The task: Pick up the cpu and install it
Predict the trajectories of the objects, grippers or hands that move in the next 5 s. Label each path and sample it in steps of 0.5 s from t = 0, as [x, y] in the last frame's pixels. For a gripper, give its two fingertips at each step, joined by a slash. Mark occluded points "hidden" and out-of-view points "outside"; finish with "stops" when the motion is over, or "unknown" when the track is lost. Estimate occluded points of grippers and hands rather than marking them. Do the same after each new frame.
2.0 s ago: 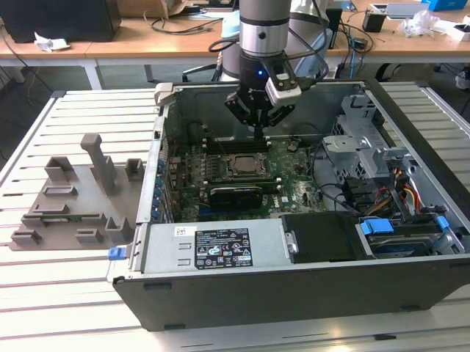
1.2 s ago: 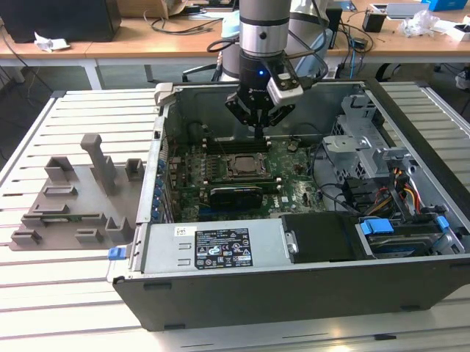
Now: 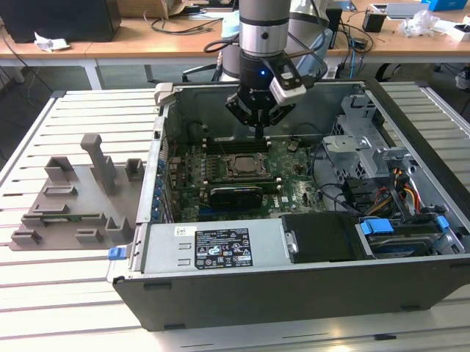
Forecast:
gripper: [259, 144]/[259, 144] [259, 144]/[259, 144] [260, 144]/[259, 144] [260, 144]/[260, 144] [260, 144]/[260, 144] [260, 143]/[260, 143] [258, 144]/[258, 144] [257, 144]/[256, 144] [253, 144]/[253, 144] [247, 144]/[247, 144] [239, 144]/[239, 144]

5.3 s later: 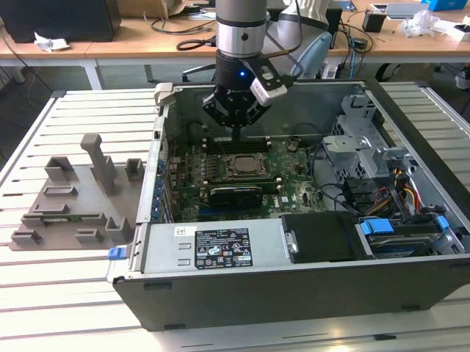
metal CPU socket lever: [220, 144] [220, 144] [220, 144] [220, 144] [220, 144] [220, 144] [221, 143] [223, 143] [227, 143] [233, 144] [238, 147]
gripper: [232, 144]/[232, 144] [221, 144]/[220, 144] [213, 144]/[212, 144] [209, 142]/[209, 142] [209, 137]/[209, 137] [211, 137]/[210, 137] [215, 137]/[215, 137] [219, 137]/[219, 137] [223, 137]/[223, 137] [227, 136]/[227, 136] [230, 136]/[230, 136]

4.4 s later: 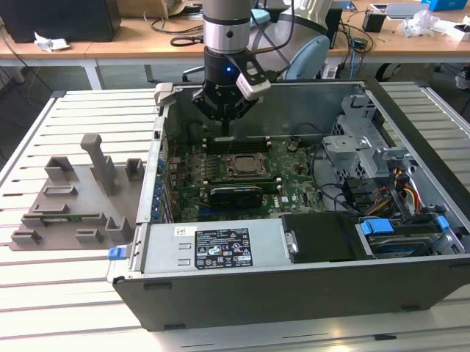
metal CPU socket lever: [231, 143] [237, 146] [241, 148] [241, 148] [241, 148] [241, 148] [241, 148] [241, 148] [242, 149] stops
gripper: [226, 136]/[226, 136] [230, 136]/[229, 136] [231, 138]/[230, 138] [231, 143]/[231, 143] [234, 146]/[233, 146] [235, 147]/[235, 147] [238, 148]/[237, 148] [240, 149]/[240, 149] [243, 150]/[242, 150] [245, 150]/[245, 150] [247, 151]/[247, 151]

